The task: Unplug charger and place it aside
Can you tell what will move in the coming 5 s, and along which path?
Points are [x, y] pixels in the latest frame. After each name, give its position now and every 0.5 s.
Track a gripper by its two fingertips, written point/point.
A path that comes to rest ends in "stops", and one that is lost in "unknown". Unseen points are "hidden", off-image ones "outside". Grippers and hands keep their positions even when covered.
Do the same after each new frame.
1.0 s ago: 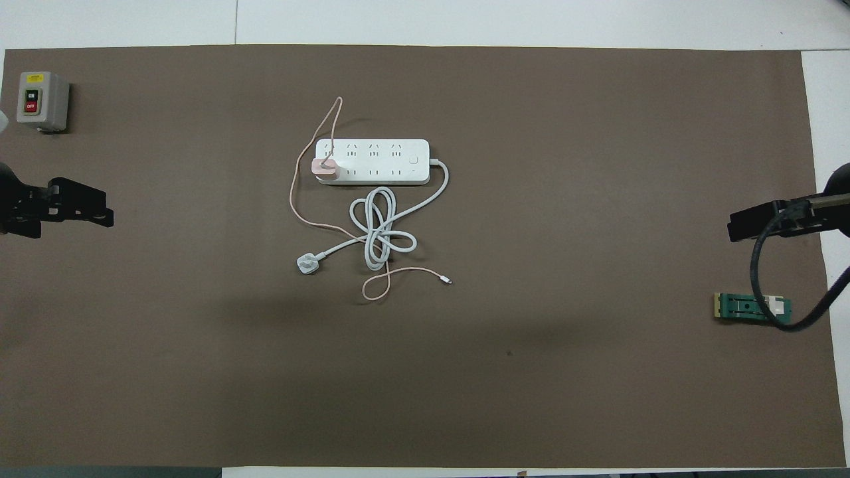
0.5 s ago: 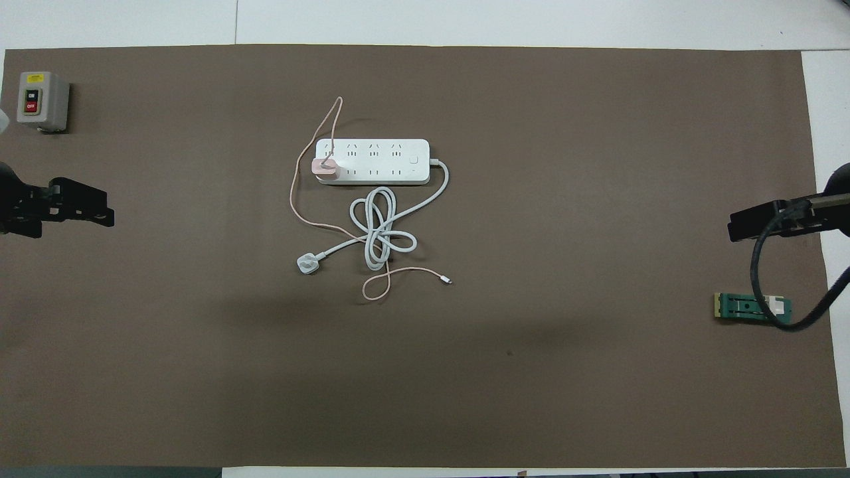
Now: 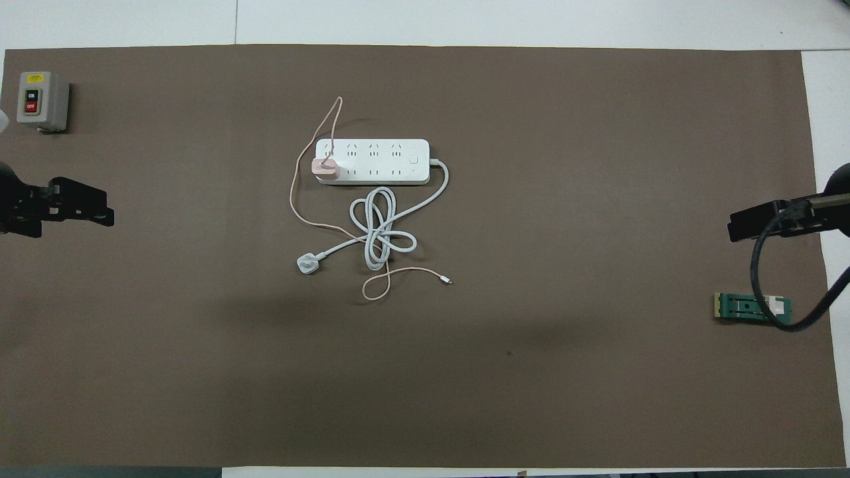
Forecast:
pink charger with cable: [324, 167] [324, 167] [324, 167] [324, 167] [324, 167] [324, 167] [324, 167] [324, 167] [310, 158] [219, 145] [128, 171]
robot's left gripper: [101, 215]/[33, 229] [149, 183]/[94, 224] [246, 147]/[224, 200] [306, 148]/[298, 196] [313, 134]/[311, 181] [326, 146]/[324, 188] [329, 163]/[328, 177] [329, 163]/[328, 177] [322, 156]/[321, 170] [202, 136]/[198, 152] [124, 175]/[111, 188]
robot's right gripper: [817, 223]/[738, 231] [759, 233]/[687, 226] [557, 225]/[517, 182] [449, 199]/[437, 148] [415, 187]/[412, 143] [406, 180]/[402, 137] [396, 183]/[390, 140] [399, 183]/[392, 141] [399, 182]/[392, 141] [399, 183]/[392, 140] [441, 165]/[429, 118]

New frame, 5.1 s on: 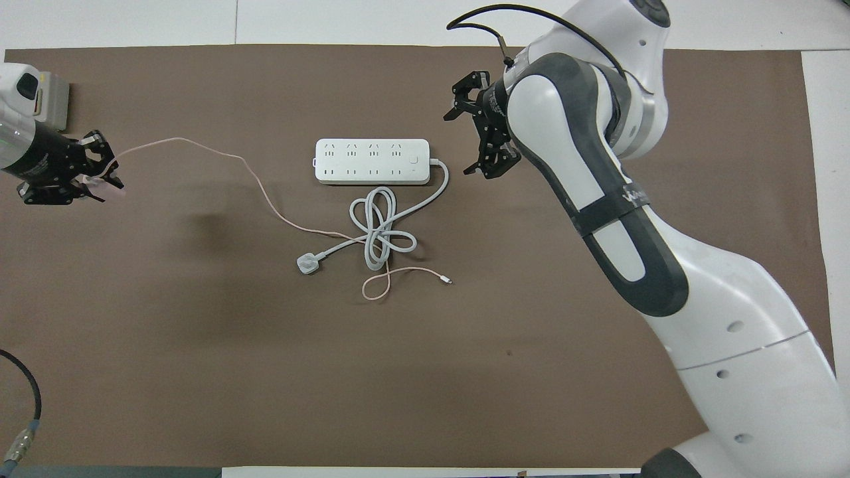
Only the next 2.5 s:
pink charger with cable: [106, 182] [117, 202] [155, 202] stops
robot's left gripper: [118, 184]/[104, 195] [121, 193]/[92, 209] [108, 179]/[49, 198] [95, 216]/[24, 230] [85, 227]/[15, 234] [94, 222]/[24, 228]
robot's right gripper: [464, 169]/[447, 120] [625, 173]/[570, 139] [818, 161]/[740, 164] outside/[780, 229] outside/[767, 222] [849, 217]/[766, 223]

